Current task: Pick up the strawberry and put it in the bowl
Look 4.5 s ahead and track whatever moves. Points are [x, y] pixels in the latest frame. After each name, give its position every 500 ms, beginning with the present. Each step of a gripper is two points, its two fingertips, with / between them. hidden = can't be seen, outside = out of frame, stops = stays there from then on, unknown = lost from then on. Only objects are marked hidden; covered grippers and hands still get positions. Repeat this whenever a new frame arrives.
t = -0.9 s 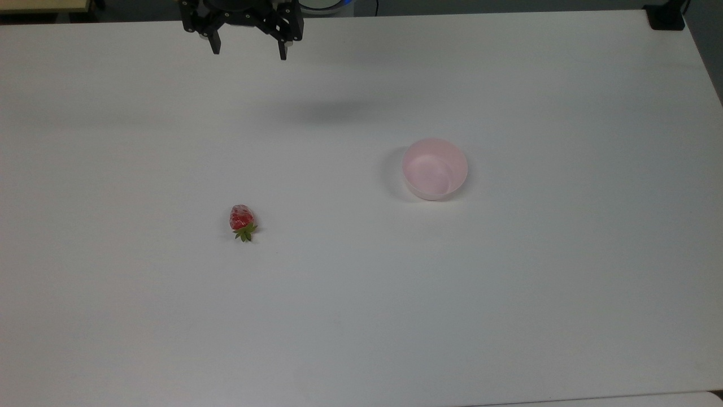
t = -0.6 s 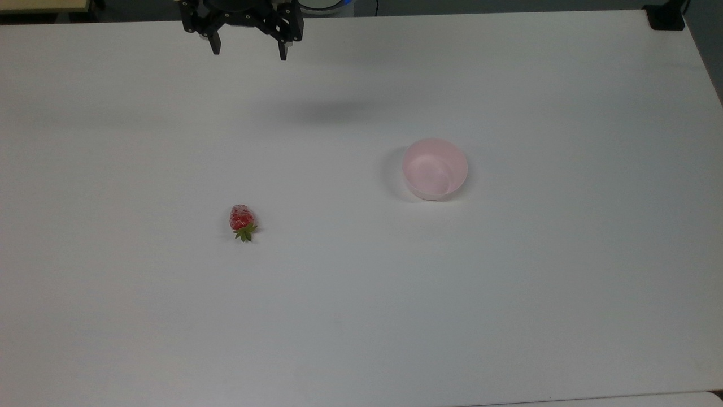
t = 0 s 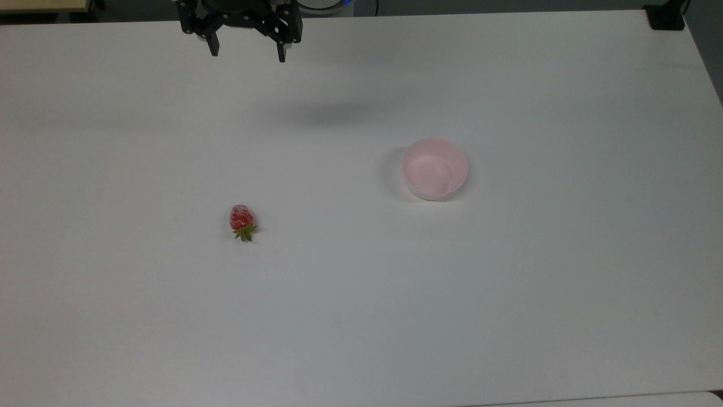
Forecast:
red strawberry: [243, 223] [243, 223] [243, 223] [243, 223] [247, 223] [252, 223] [324, 198] [428, 165] [424, 180] [427, 173]
gripper: [217, 53]/[279, 58] [197, 133]/[254, 142] [202, 190]/[255, 192] [218, 212]/[263, 208] [241, 220]/[266, 217] [242, 222]/[264, 220] [315, 195]/[338, 189] [419, 164]/[441, 157] [416, 164]/[458, 153] [354, 129]/[411, 129]

